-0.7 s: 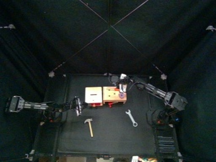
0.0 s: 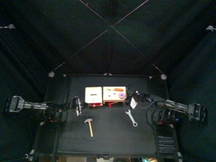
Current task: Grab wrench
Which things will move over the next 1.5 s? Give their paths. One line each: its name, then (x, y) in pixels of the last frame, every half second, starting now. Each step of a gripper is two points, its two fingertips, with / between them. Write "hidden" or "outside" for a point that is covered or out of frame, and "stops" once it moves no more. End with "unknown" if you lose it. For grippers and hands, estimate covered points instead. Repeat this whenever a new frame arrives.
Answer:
right gripper: (125, 103)/(127, 96) (128, 113)/(131, 107) (129, 119)/(133, 114) (129, 118)/(132, 116)

